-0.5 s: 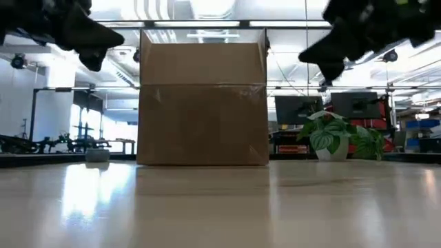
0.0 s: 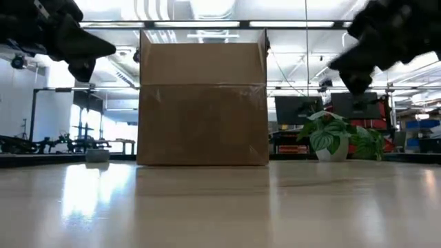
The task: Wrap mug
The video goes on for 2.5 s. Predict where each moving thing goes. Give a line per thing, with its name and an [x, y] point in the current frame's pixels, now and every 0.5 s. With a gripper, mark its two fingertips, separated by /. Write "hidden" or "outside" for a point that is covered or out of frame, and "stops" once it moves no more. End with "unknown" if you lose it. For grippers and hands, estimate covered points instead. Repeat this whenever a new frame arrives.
left gripper: [115, 50]/[85, 82] [114, 47]/[85, 80] [113, 48]/[85, 82] [101, 53]/[83, 93] [103, 56]/[83, 94] [104, 68]/[83, 101]
right gripper: [328, 65]/[357, 96] [340, 68]/[369, 100] [345, 64]/[372, 96] [344, 68]/[373, 100] stops

